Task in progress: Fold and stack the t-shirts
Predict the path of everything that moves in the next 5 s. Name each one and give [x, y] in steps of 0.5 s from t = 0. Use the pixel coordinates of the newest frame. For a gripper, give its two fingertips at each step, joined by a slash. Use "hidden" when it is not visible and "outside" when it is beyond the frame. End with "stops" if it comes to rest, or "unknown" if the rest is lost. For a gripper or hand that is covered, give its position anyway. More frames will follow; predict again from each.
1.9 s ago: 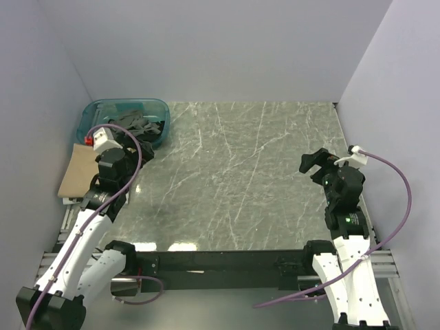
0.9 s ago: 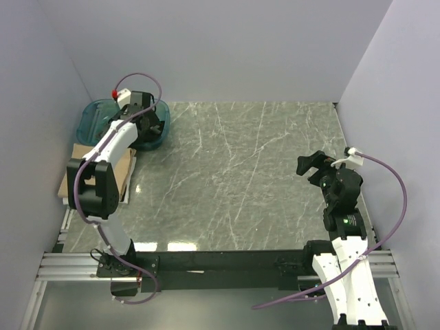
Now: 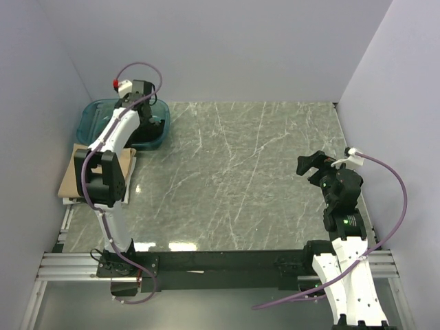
black t-shirt: [144, 129] [139, 117] [136, 105] [140, 94] [142, 97] [139, 112] [141, 123] [148, 131] [151, 136] [152, 137] [150, 122]
grey t-shirt: [132, 118] [123, 107] [119, 97] [124, 88] [126, 90] [123, 106] [122, 120] [123, 127] stops
robot's left gripper: [137, 123]/[137, 123] [112, 71]/[112, 71] [100, 41]/[100, 41] [109, 15]/[110, 15] outside [104, 17]/[104, 17] [107, 85]/[127, 74] [119, 104]/[139, 91] [134, 128]/[152, 118] [135, 119]/[149, 111] [139, 106]/[139, 106]

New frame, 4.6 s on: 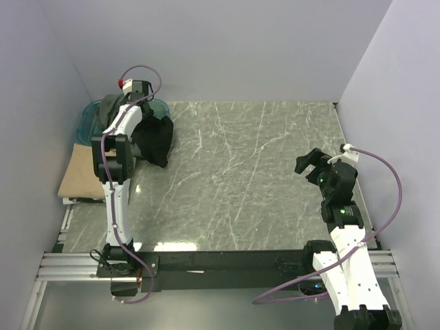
black t-shirt: [152, 137] [149, 117] [146, 98] [192, 114] [241, 172] [238, 183] [238, 183] [238, 183] [242, 177] [239, 162] [247, 170]
robot's left gripper: [141, 117]/[144, 115] [135, 89]/[135, 89] [124, 30]/[124, 30] [194, 45]/[194, 46] [218, 97]/[219, 97] [190, 155]/[199, 151] [175, 156]/[196, 148] [191, 162]/[201, 160] [195, 158]/[196, 158] [183, 138]/[183, 138] [171, 137]/[171, 137]
robot's right gripper: [299, 157]/[319, 167] [299, 158]/[319, 167] [300, 157]/[321, 166] [301, 156]/[322, 165] [298, 158]/[318, 167] [284, 167]/[302, 175] [265, 186]/[285, 192] [265, 205]/[283, 214] [273, 194]/[273, 194] [299, 157]/[299, 157] [321, 150]/[321, 150]

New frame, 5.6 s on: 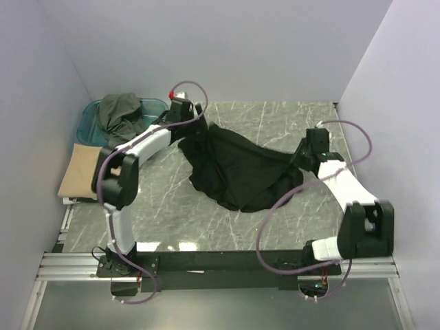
black t-shirt: [239, 171] [245, 168] [245, 168] [245, 168] [221, 170] [239, 164] [254, 155] [249, 169] [242, 180] [237, 188] [237, 188]
robot's left gripper: [188, 133]/[208, 127] [191, 158]/[211, 154] [186, 183]/[205, 176] [199, 177]/[200, 177] [170, 177]/[170, 177] [163, 147]/[164, 147] [126, 117]/[127, 117] [158, 112]/[161, 110] [159, 155]/[179, 143] [140, 200]/[156, 183] [142, 209]/[157, 191]
robot's right gripper: [292, 160]/[298, 163] [281, 159]/[299, 167] [232, 200]/[250, 198] [242, 204]/[251, 203] [283, 181]/[283, 181] [319, 146]/[319, 146] [386, 135]/[386, 135] [339, 126]/[339, 126] [293, 138]/[312, 146] [188, 157]/[204, 153] [175, 168]/[186, 164]

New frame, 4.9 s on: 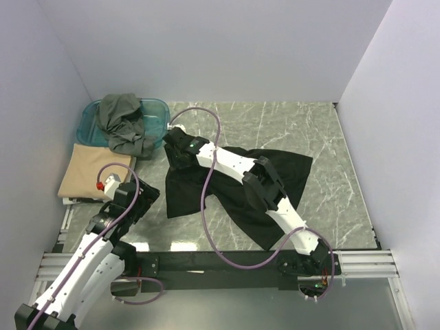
black t-shirt: [237, 188] [237, 188] [237, 188] [238, 187] [239, 187] [239, 185] [234, 179] [227, 133] [230, 145] [229, 167] [240, 104]
robot's left gripper: [142, 208]/[157, 190] [143, 208]/[158, 190] [143, 208]/[158, 190] [155, 208]/[171, 193] [164, 209]/[177, 199] [172, 197]/[173, 197] [158, 154]/[158, 154] [118, 107]/[118, 107] [53, 88]/[53, 88] [123, 65]/[123, 65] [141, 45]/[142, 45]
robot's right gripper: [174, 167]/[185, 163] [175, 171]/[185, 168] [187, 168]/[187, 168] [206, 163]/[206, 163] [228, 157]/[228, 157] [240, 149]/[240, 149] [268, 128]/[268, 128] [344, 90]/[344, 90] [418, 112]/[418, 112] [351, 79]/[351, 79] [352, 54]/[352, 54]

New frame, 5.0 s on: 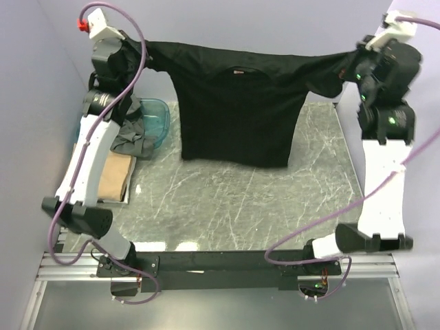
black t-shirt: [241, 102] [238, 129] [235, 169] [234, 171] [234, 172] [231, 184] [226, 204] stops
robot's left gripper: [142, 44]/[142, 44] [154, 127]/[154, 127] [151, 191]/[166, 179] [158, 174]/[178, 161] [191, 173]/[210, 165] [190, 195]/[209, 186] [178, 211]/[200, 203] [169, 159]/[190, 149] [164, 157]/[176, 151] [170, 151]/[174, 149] [174, 149]/[174, 149]
robot's right gripper: [350, 53]/[350, 53] [323, 136]/[323, 136] [309, 182]/[318, 187] [298, 168]/[316, 177] [256, 169]/[273, 173] [254, 194]/[271, 199] [262, 202]/[281, 207] [267, 150]/[287, 158] [264, 138]/[284, 144] [262, 140]/[279, 144] [262, 146]/[275, 148]

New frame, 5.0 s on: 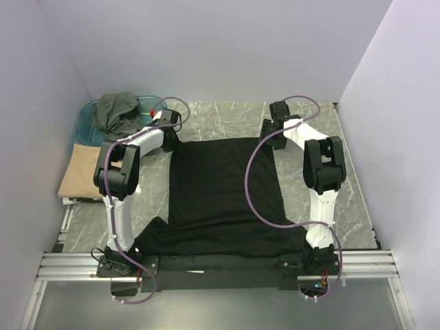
black t-shirt: [225, 205] [225, 205] [225, 205] [225, 194] [224, 159] [224, 121] [233, 149] [237, 144] [246, 73] [240, 119] [239, 144]
robot's left gripper: [174, 149]/[174, 149] [174, 149]/[174, 149] [174, 149]/[174, 149] [173, 146]/[173, 146] [165, 98]/[165, 98] [132, 82]/[132, 82] [109, 78]/[109, 78] [166, 40]/[166, 40] [163, 32]/[163, 32] [185, 150]/[185, 150] [184, 187]/[184, 187]
robot's right gripper: [262, 145]/[275, 148] [264, 145]/[272, 147] [263, 142]/[271, 144] [267, 142]/[267, 142] [289, 92]/[289, 92] [329, 86]/[329, 86] [372, 99]/[372, 99] [332, 49]/[332, 49] [339, 36]/[339, 36] [292, 136]/[292, 136] [286, 190]/[286, 190]

